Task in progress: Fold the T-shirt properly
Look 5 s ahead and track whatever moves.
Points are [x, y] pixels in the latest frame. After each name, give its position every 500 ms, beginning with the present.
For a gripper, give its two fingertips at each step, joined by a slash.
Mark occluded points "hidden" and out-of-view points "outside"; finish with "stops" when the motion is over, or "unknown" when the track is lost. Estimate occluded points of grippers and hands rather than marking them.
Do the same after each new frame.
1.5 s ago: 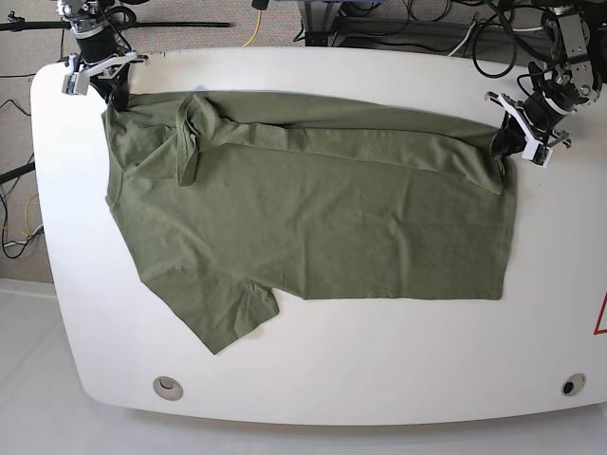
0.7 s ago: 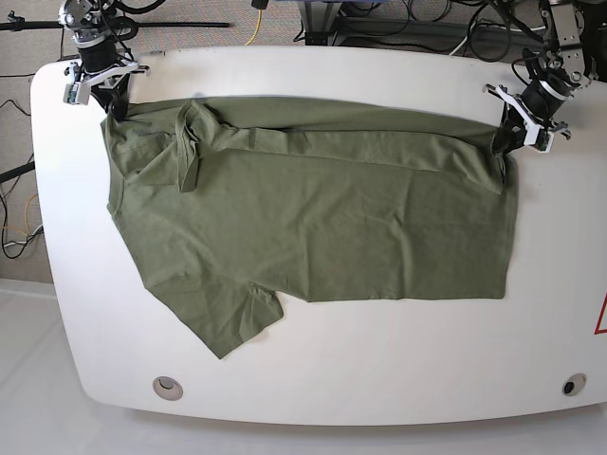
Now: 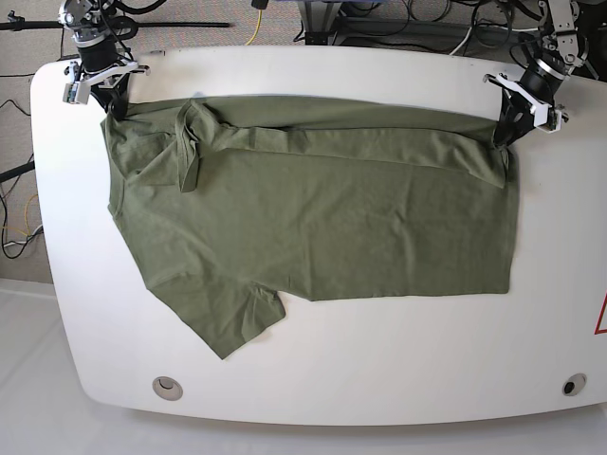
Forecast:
olive green T-shirt: [303, 207] [307, 202] [311, 198] [315, 193] [315, 193] [317, 191] [314, 183] [308, 171] [291, 157] [284, 153] [284, 153]
robot's left gripper: [501, 134]/[499, 133] [499, 129]/[497, 128] [507, 120]/[505, 119] [521, 110]/[519, 109] [522, 113]/[520, 112] [540, 118]/[523, 110] [555, 124]/[537, 117] [565, 115]/[547, 106] [580, 106]/[562, 97] [581, 120]/[563, 111] [590, 129]/[571, 121]
robot's right gripper: [121, 103]/[119, 103] [121, 103]/[120, 103] [121, 102]/[119, 102] [121, 101]/[120, 100] [119, 100]/[118, 100] [126, 99]/[112, 97] [125, 93]/[100, 91] [118, 87]/[91, 84] [100, 81]/[73, 79] [99, 94]/[70, 93] [97, 99]/[68, 98]

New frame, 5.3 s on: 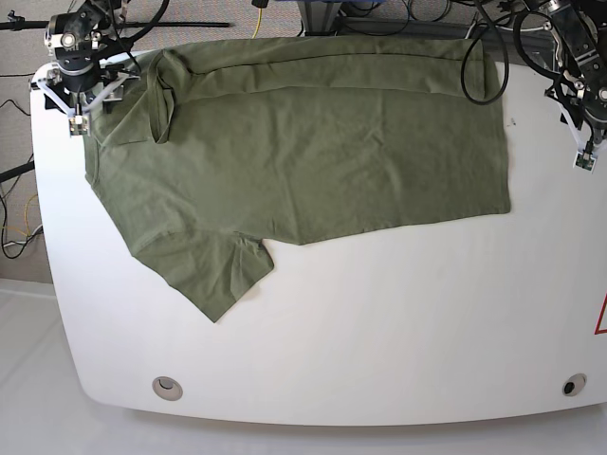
olive green T-shirt: [284, 153] [284, 153] [284, 153] [282, 156] [281, 167] [282, 180] [287, 189] [285, 189] [282, 187] [284, 187] [291, 188]
robot's left gripper: [602, 141]/[583, 134] [565, 171]/[564, 170] [500, 173]/[499, 173] [482, 173]/[482, 173] [469, 197]/[468, 197] [468, 205]/[467, 205] [487, 203]/[487, 203] [486, 215]/[486, 215] [480, 226]/[480, 226] [486, 227]/[486, 227] [493, 226]/[493, 226]
robot's right gripper: [106, 114]/[76, 116] [121, 159]/[121, 159] [123, 178]/[123, 178] [136, 177]/[135, 177] [146, 186]/[146, 186] [156, 212]/[156, 212] [153, 218]/[153, 218] [150, 207]/[150, 207] [148, 191]/[147, 191] [154, 192]/[154, 192] [171, 197]/[170, 197]

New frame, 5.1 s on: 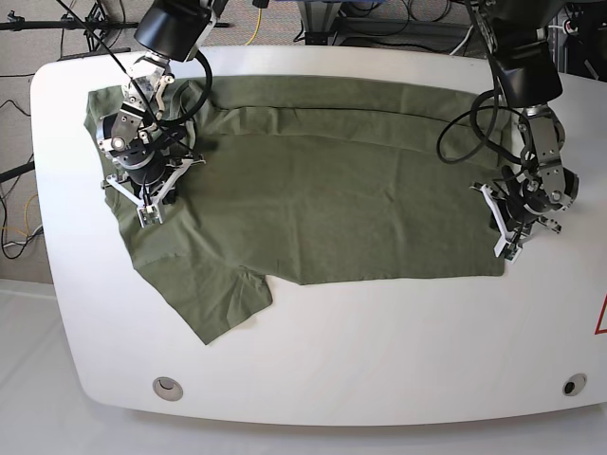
robot's left gripper: [495, 226]/[494, 226] [498, 227]/[498, 227] [518, 241]/[518, 241] [529, 271]/[529, 271] [556, 275]/[532, 268] [585, 259]/[552, 251] [588, 245]/[555, 237] [585, 247]/[552, 239] [570, 250]/[537, 240] [551, 258]/[517, 250] [536, 261]/[504, 255]
robot's right gripper: [171, 197]/[170, 197] [171, 198]/[170, 198] [159, 202]/[159, 202] [151, 214]/[151, 214] [161, 246]/[116, 258] [166, 270]/[135, 278] [181, 265]/[152, 272] [182, 260]/[156, 266] [177, 259]/[175, 259] stops

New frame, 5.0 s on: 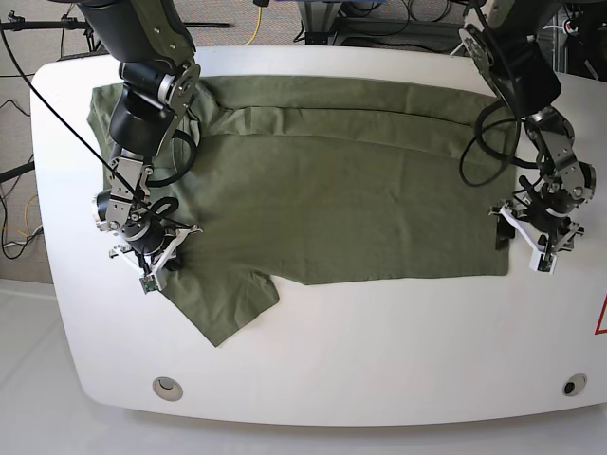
robot's left gripper: [536, 261]/[504, 255] [531, 267]/[499, 262] [514, 265]/[484, 263] [509, 267]/[480, 265] [488, 267]/[459, 264] [474, 262]/[473, 262] [481, 263]/[480, 263] stops
robot's right gripper: [180, 259]/[178, 259] [180, 259]/[178, 259] [180, 258]/[178, 258] [180, 257]/[178, 257] [180, 257]/[178, 257] [180, 257]/[178, 257] [180, 259]/[179, 259] [178, 257]/[150, 265] [174, 267]/[141, 274] [136, 281]/[107, 274] [147, 268]/[120, 260]

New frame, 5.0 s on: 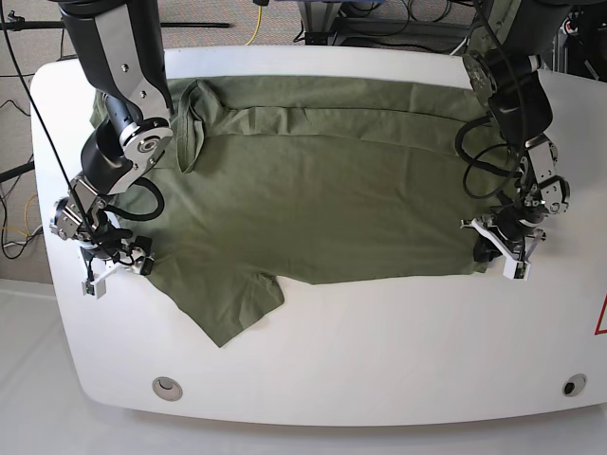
olive green T-shirt: [298, 189] [298, 189] [298, 189] [298, 189] [300, 192] [303, 197] [307, 207] [312, 215] [313, 211] [316, 199] [316, 193]
robot's left gripper: [482, 264]/[481, 264] [483, 264]/[481, 264] [482, 264]/[481, 263] [483, 264]/[481, 264] [483, 264]/[481, 264] [485, 282]/[484, 282] [487, 293]/[486, 292] [503, 305]/[502, 305] [512, 302]/[511, 302] [521, 284]/[519, 284] [520, 279]/[518, 279]
robot's right gripper: [147, 268]/[120, 260] [155, 268]/[128, 260] [170, 272]/[143, 264] [170, 268]/[155, 264] [164, 264]/[163, 264] [168, 270]/[167, 270] [161, 291]/[160, 291] [156, 294]/[155, 293] [132, 271]/[130, 271] [143, 257]/[141, 257] [130, 245]/[128, 245]

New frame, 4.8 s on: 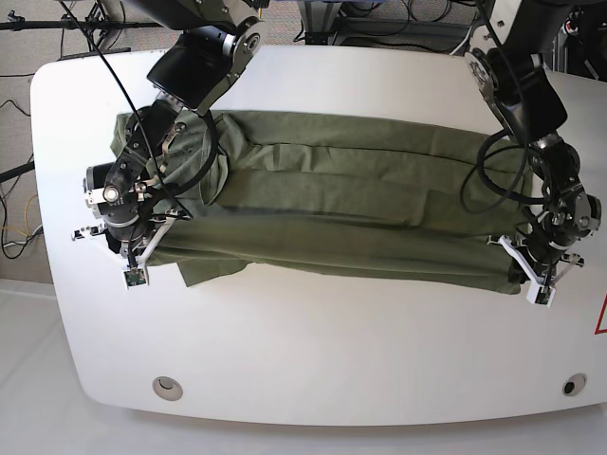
olive green T-shirt: [316, 196] [316, 188] [316, 181] [309, 168] [301, 159] [298, 158] [299, 162] stops
robot's left gripper: [518, 285]/[517, 285] [529, 278]/[528, 277] [531, 255]/[529, 255] [525, 225]/[523, 225] [513, 207]/[512, 206] [507, 204]/[506, 204] [508, 213]/[506, 212] [536, 237]/[506, 228] [546, 262]/[514, 252] [545, 259]/[514, 249] [551, 259]/[520, 249]
robot's right gripper: [136, 250]/[134, 250] [124, 231]/[122, 231] [122, 193]/[120, 193] [126, 162]/[124, 163] [126, 149]/[124, 149] [134, 142]/[133, 142] [140, 146]/[131, 148] [145, 154]/[113, 158] [136, 185]/[102, 190] [163, 232]/[128, 240] [197, 240]/[165, 246]

